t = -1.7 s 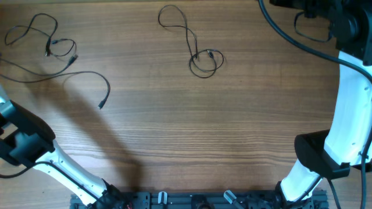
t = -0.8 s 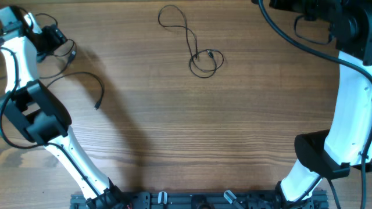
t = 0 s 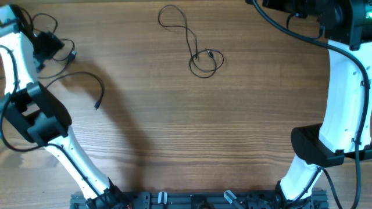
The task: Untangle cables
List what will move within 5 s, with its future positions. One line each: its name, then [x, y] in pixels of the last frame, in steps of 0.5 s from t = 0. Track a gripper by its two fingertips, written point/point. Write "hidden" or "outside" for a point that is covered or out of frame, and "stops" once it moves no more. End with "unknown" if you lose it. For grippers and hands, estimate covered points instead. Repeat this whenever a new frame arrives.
short thin black cable: [42, 36] [47, 31] stops
long looped black cable: [194, 45] [194, 45] [194, 45] [194, 45] [194, 45] [194, 45] [194, 45] [194, 45] [192, 45] [185, 41] [105, 69]
robot's left gripper: [45, 63]/[61, 47] [66, 53]/[68, 51] [75, 31]/[82, 15] [155, 39]/[175, 30] [153, 26]/[178, 19] [164, 24]/[183, 24] [165, 21]/[181, 19] [169, 30]/[180, 14] [175, 27]/[175, 27] outside outside
robot's right gripper: outside outside outside [233, 9]/[264, 18] [233, 11]/[263, 20] stops

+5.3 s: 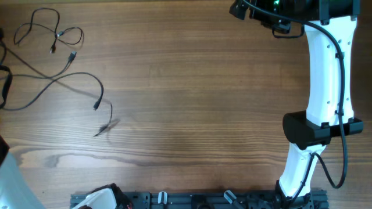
long looped black cable: [57, 85] [74, 106] [69, 116] [69, 117] [69, 117] [70, 117] [70, 122] [70, 128] [68, 131] [66, 133] [64, 135]
robot's left gripper: outside outside outside [15, 91]/[17, 86] [15, 105]/[19, 93] [20, 101]/[20, 101] outside outside [93, 81]/[106, 64] [87, 97]/[108, 83] [98, 98]/[103, 94]
robot's right gripper: [231, 10]/[261, 21] [231, 10]/[261, 21] [231, 8]/[261, 19] [231, 6]/[261, 17] [231, 6]/[261, 16] [231, 5]/[261, 17] [231, 5]/[261, 16] [230, 6]/[260, 18] [216, 5]/[246, 14] stops

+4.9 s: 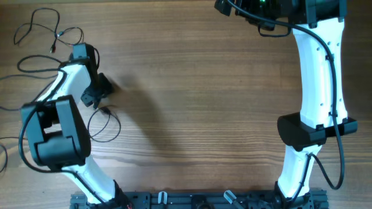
long looped black cable: [64, 135] [64, 135] [64, 135] [61, 137] [51, 137] [50, 140] [50, 140] [50, 140] [49, 139] stops
robot's left gripper: [92, 101]/[107, 93] [87, 84]/[87, 84] [92, 97]/[108, 83] [105, 126]/[118, 119] [86, 112]/[86, 112] [60, 131]/[63, 123] [14, 147]/[14, 122] outside [7, 135]/[7, 135] outside [105, 67]/[120, 50]
robot's right gripper: [216, 5]/[246, 17] [217, 6]/[246, 18] [216, 5]/[246, 16] [217, 5]/[247, 14] [217, 6]/[247, 16] [217, 7]/[247, 16] [217, 10]/[248, 19] [216, 11]/[247, 20] [216, 12]/[247, 21] [216, 14]/[247, 22] [228, 12]/[262, 19]

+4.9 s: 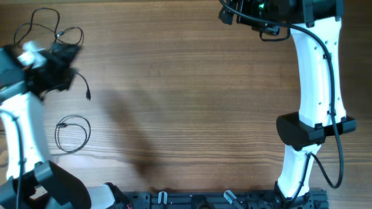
robot's left gripper: [76, 70]/[81, 48] [83, 96]/[116, 87] [81, 105]/[114, 96] [81, 105]/[114, 96] [81, 105]/[114, 96] [81, 105]/[114, 96] [81, 105]/[114, 96] [81, 105]/[114, 96] [81, 105]/[114, 96] [82, 107]/[114, 97] [85, 126]/[117, 118]
robot's right gripper: [221, 15]/[252, 24] [277, 73]/[319, 79] [282, 80]/[324, 88] [267, 74]/[304, 74] [271, 105]/[303, 105] stops

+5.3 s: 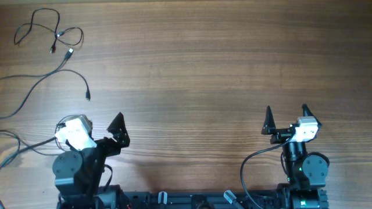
robot's left gripper: [91, 121]/[120, 114] [98, 119]/[127, 116] [104, 112]/[131, 111] [105, 111]/[133, 111] [104, 110]/[134, 112] [108, 110]/[138, 113] stops

